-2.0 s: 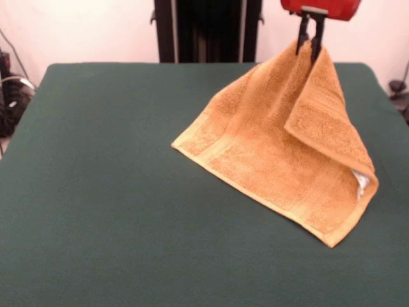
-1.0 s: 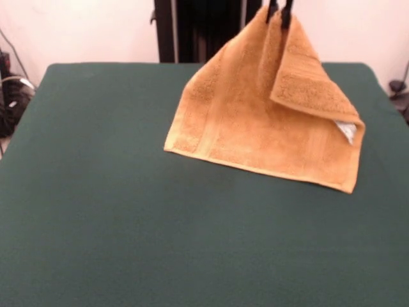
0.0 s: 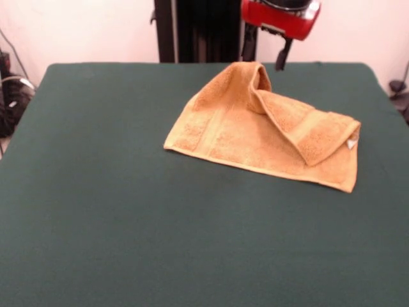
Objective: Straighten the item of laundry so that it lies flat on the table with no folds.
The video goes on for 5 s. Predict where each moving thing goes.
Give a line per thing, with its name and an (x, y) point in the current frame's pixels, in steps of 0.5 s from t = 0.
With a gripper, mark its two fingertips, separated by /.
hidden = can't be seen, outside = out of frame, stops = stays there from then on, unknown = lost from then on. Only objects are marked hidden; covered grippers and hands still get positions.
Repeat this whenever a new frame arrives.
gripper: (275, 68)/(251, 60) (260, 73)/(235, 62) (232, 95)/(206, 82) (223, 130)/(199, 116) (230, 147)/(209, 134) (271, 136)/(250, 122) (286, 131)/(264, 117) (278, 136)/(258, 122) (273, 137)/(253, 123) (277, 144)/(258, 131) (285, 139)/(267, 126)

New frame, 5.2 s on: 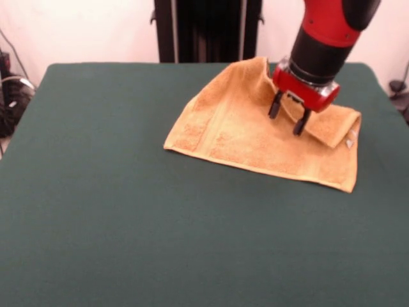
orange towel: (267, 126) (269, 123) (271, 121) (273, 121) (273, 122) (273, 122) (271, 124) (265, 135) (259, 146) stops
gripper: (291, 133)/(273, 121) (304, 121)/(286, 108) (312, 117)/(295, 105) (314, 119)/(297, 107) (322, 104)/(306, 93) (309, 116)/(293, 105) (279, 142)/(264, 129) (266, 150)/(249, 137) (243, 176)/(224, 162) (248, 199)/(226, 184) (258, 196)/(233, 181)

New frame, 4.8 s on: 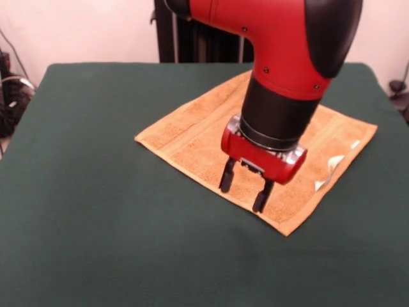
gripper: (253, 209)/(229, 193) (268, 152)/(244, 136) (280, 148)/(255, 133) (263, 199)/(237, 184) (256, 204)/(233, 189) (262, 182)/(241, 169) (259, 186)/(238, 172) (253, 195)/(232, 181) (251, 198)/(230, 184) (252, 208)/(230, 194) (261, 223)/(235, 208)

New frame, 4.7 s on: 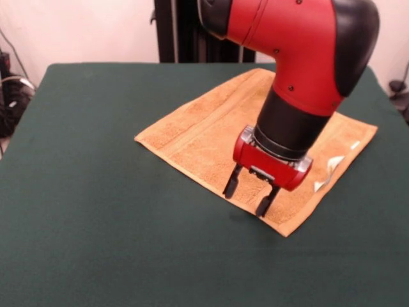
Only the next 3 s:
gripper: (254, 212)/(231, 198) (265, 225)/(238, 210) (289, 137)/(263, 121) (306, 57)/(281, 41) (261, 95)/(238, 81) (240, 116)/(221, 102) (239, 123)/(221, 109)

